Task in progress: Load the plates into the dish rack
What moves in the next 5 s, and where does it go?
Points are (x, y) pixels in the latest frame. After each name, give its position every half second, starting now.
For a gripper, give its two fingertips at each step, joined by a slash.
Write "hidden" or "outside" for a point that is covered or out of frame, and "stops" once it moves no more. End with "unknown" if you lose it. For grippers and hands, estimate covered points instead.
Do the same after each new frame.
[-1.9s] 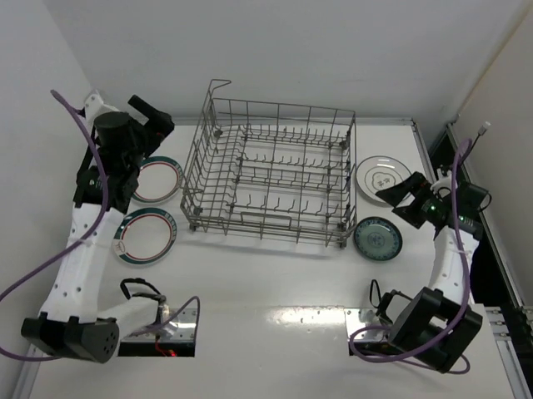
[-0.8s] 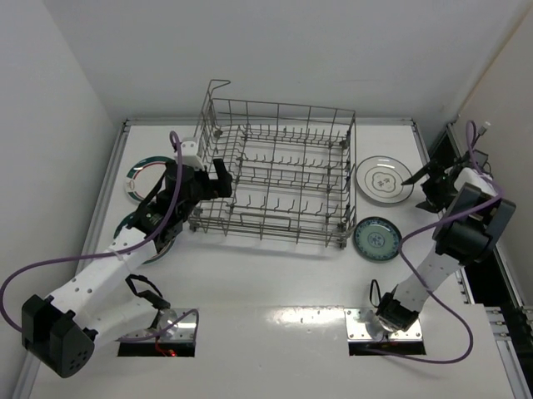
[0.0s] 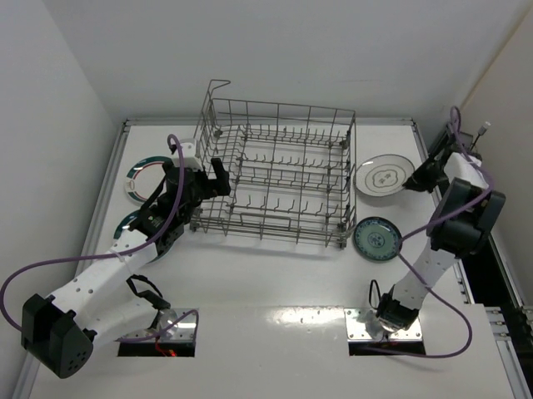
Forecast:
white plate with thin dark rim: (384, 175) (397, 127) (371, 150) (340, 181) (333, 188) stops
small teal patterned plate: (377, 239) (377, 239) (377, 239) (377, 239) (377, 239) (377, 239) (375, 235) (391, 219) (388, 177) (343, 167) (327, 173)
robot's right gripper: (405, 185)/(407, 187) (431, 131)/(434, 133) (376, 172)/(379, 173) (353, 173)/(356, 173) (353, 168)/(379, 171) (397, 242)/(417, 265) (378, 246)/(387, 265) (400, 234)/(402, 236) (428, 175)/(430, 176) (354, 176)/(356, 177) (347, 177)/(350, 178)

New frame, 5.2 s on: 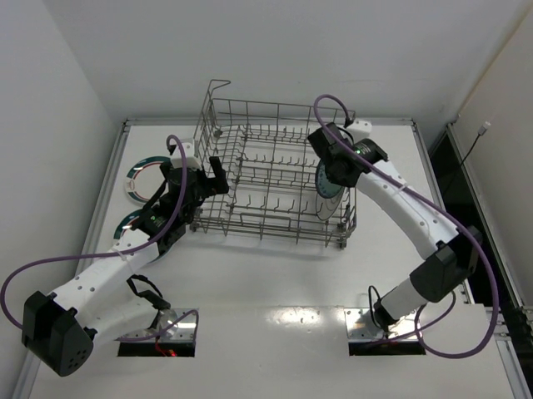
small teal patterned plate: (330, 175) (314, 192) stops
plate with green and red rim: (154, 180) (154, 180) (154, 180) (154, 180) (152, 180) (150, 178) (152, 158) (185, 119) (267, 133) (287, 174) (300, 174)
robot's left gripper: (192, 174)/(224, 171) (182, 174)/(217, 169) (126, 158)/(152, 134) (156, 169)/(181, 157) (165, 186)/(187, 179) (169, 179)/(171, 178) (159, 137)/(160, 136) (164, 82)/(166, 81) (282, 134)/(284, 133) (292, 150)/(293, 150) (302, 153)/(303, 153)
robot's right gripper: (346, 176)/(349, 177) (319, 190)/(324, 190) (300, 165)/(330, 170) (314, 176)/(342, 181) (318, 171)/(345, 178) (322, 167)/(348, 175) (326, 170)/(352, 178) (333, 173)/(362, 182) (337, 176)/(366, 188) (343, 177)/(371, 190) (347, 181)/(374, 194)

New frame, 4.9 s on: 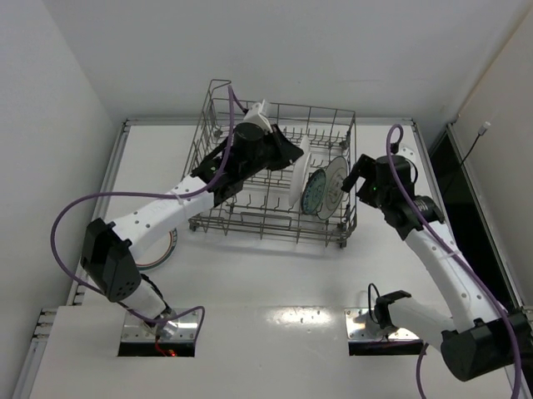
plate with green and red rim: (300, 171) (302, 181) stops
plate with green and red rim: (146, 241) (146, 241) (146, 241) (146, 241) (146, 241) (146, 241) (146, 241) (154, 231) (157, 225) stops
robot's left gripper: (301, 151)/(302, 150) (300, 163)/(305, 162) (256, 125)/(286, 115) (123, 209)/(139, 176) (117, 230)/(125, 198) (126, 271)/(131, 243) (139, 282)/(145, 264) (142, 263)/(142, 261) (124, 224)/(125, 222) (140, 260)/(145, 243) (153, 252)/(157, 236)
robot's right gripper: (346, 181)/(373, 194) (350, 181)/(377, 195) (353, 179)/(380, 194) (346, 186)/(372, 199) (347, 186)/(373, 200) (346, 186)/(372, 200) (346, 187)/(372, 200) (346, 187)/(372, 201) (345, 189)/(371, 203) (343, 191)/(369, 204) (341, 193)/(367, 206)

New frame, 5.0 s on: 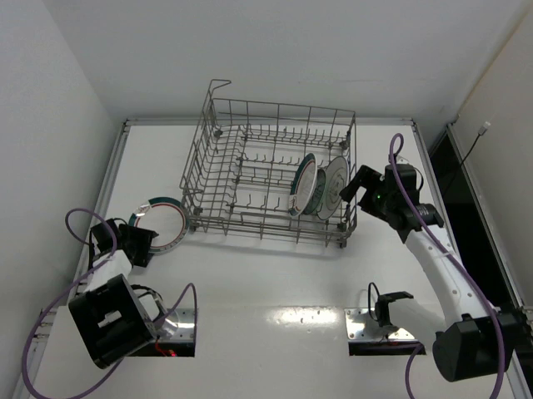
plate with green and red rim: (158, 225) (162, 214) (151, 179) (127, 108) (225, 138) (288, 165) (303, 155) (303, 169) (301, 173) (288, 182) (289, 184)
robot's left gripper: (153, 253)/(157, 237) (155, 238)/(155, 236) (144, 211)/(144, 210) (114, 136)/(114, 134) (208, 159)/(208, 157) (263, 180)/(264, 179) (249, 176)/(263, 165) (185, 170)/(212, 152) (166, 175)/(195, 158) (160, 183)/(190, 167) (150, 190)/(179, 172)
robot's right gripper: (341, 193)/(367, 206) (341, 193)/(366, 206) (339, 193)/(365, 206) (333, 187)/(357, 198) (319, 162)/(331, 168) (310, 164)/(320, 169) (325, 164)/(327, 165) (315, 162)/(318, 163) (315, 162)/(318, 163) (289, 170)/(304, 170) (313, 126)/(355, 131)

